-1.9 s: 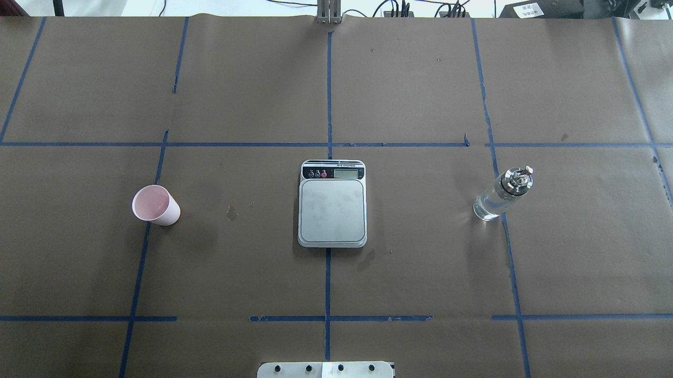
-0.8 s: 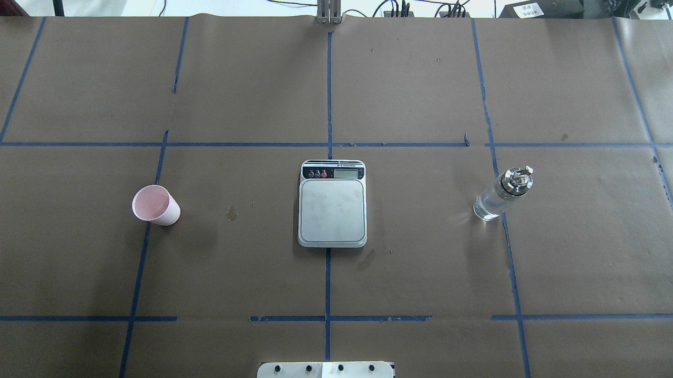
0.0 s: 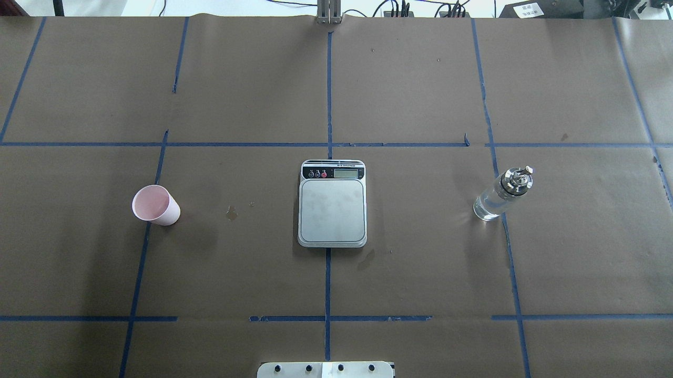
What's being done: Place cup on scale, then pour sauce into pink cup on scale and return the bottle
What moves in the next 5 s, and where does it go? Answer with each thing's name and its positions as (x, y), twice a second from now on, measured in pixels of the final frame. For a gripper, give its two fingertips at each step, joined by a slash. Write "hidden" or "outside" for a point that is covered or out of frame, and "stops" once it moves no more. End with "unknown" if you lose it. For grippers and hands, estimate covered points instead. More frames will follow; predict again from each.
pink cup: (157, 206) (157, 206) (157, 206) (157, 206) (157, 206) (156, 204) (162, 195) (211, 167) (263, 139) (311, 157) (321, 175)
robot's left gripper: outside outside outside (29, 145)/(65, 150) (117, 188)/(147, 184) (134, 189)/(154, 185) (147, 184)/(148, 184) (156, 164)/(158, 164) (232, 120)/(234, 120) (298, 145)/(300, 144) (305, 160)/(306, 160)

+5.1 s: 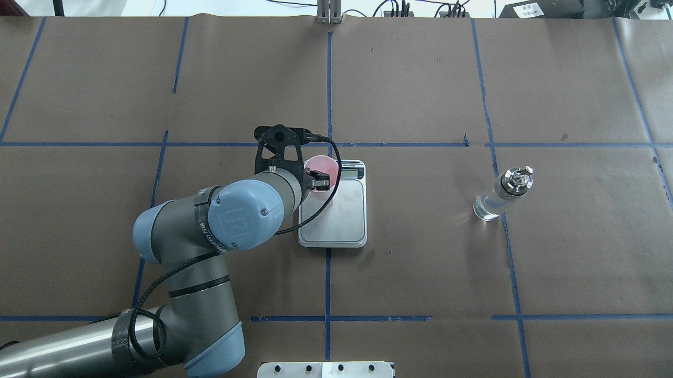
robot's left gripper: (306, 164)/(308, 164) (310, 172)/(311, 172) (308, 172)/(314, 173) (301, 171)/(322, 173) (286, 151)/(329, 155) (207, 97)/(248, 113) (44, 49)/(80, 79) outside outside outside outside
robot's right gripper: outside outside outside outside outside outside outside (612, 129)/(653, 130) (563, 181)/(607, 181) (518, 222)/(563, 220) (484, 231)/(526, 227)

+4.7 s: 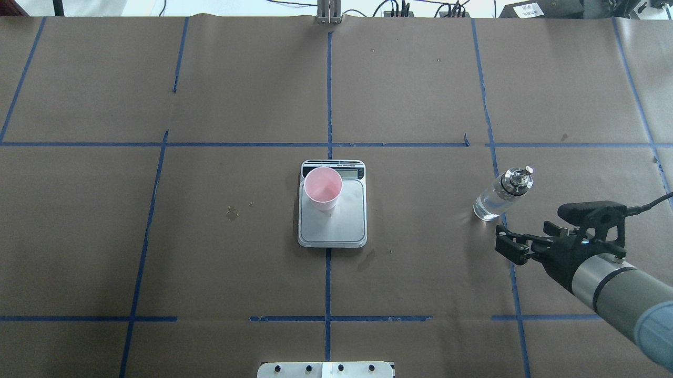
clear glass bottle with metal spout: (503, 194) (503, 194) (503, 194) (503, 194) (503, 194) (503, 194) (503, 191) (501, 185) (499, 176) (492, 170) (462, 161)
robot's right gripper: (500, 229)/(544, 226) (482, 232)/(522, 227) (479, 215)/(517, 208) (483, 198)/(522, 192) (480, 194)/(519, 188) (477, 192)/(516, 187) (482, 185)/(510, 182) (483, 177)/(511, 173) (483, 168)/(513, 159) (472, 160)/(502, 150) (450, 156)/(479, 142)

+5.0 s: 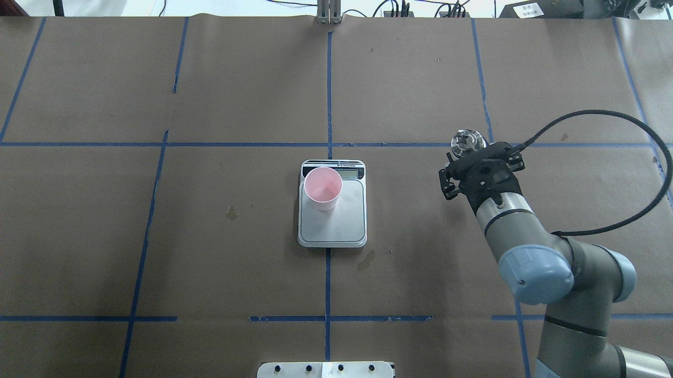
clear glass bottle with metal spout: (464, 161) (423, 160) (415, 157) (410, 153) (403, 150) (401, 148) stops
robot's right gripper: (451, 156)/(480, 143) (410, 159)/(434, 140) (398, 160)/(412, 139) (401, 157)/(407, 135) (394, 153)/(396, 131) (396, 152)/(395, 131) stops

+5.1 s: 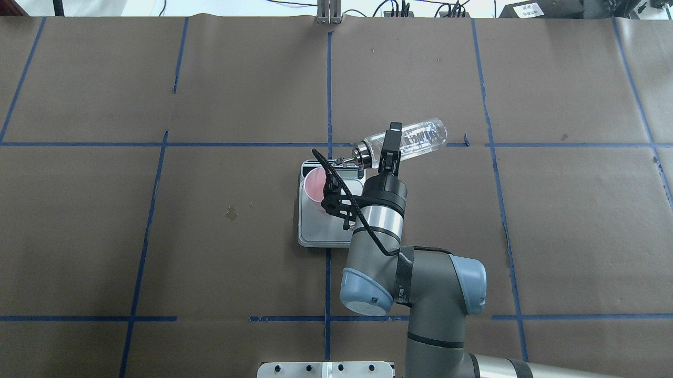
clear glass bottle with metal spout: (400, 144) (396, 150) (403, 162) (438, 176) (479, 185) (489, 187) (498, 187) (501, 188) stops
robot's right gripper: (393, 147)/(396, 126) (386, 151)/(402, 129) (384, 166)/(414, 151) (424, 174)/(454, 168) (461, 181)/(489, 178) (469, 185)/(497, 181) (477, 182)/(506, 179) (482, 182)/(510, 179) (482, 182)/(511, 179) (482, 182)/(512, 179) (480, 184)/(520, 181)

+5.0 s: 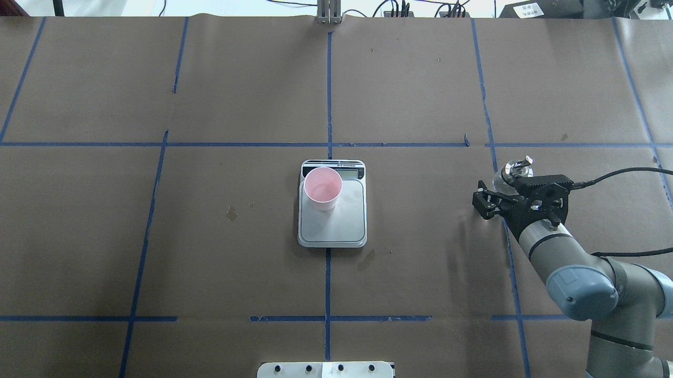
robot's right gripper: (480, 184)/(520, 181) (482, 181)/(522, 180) (479, 186)/(519, 185) (481, 205)/(520, 202) (492, 225)/(531, 221) (540, 227)/(579, 220) (603, 182)/(642, 172) (672, 141)/outside outside outside outside

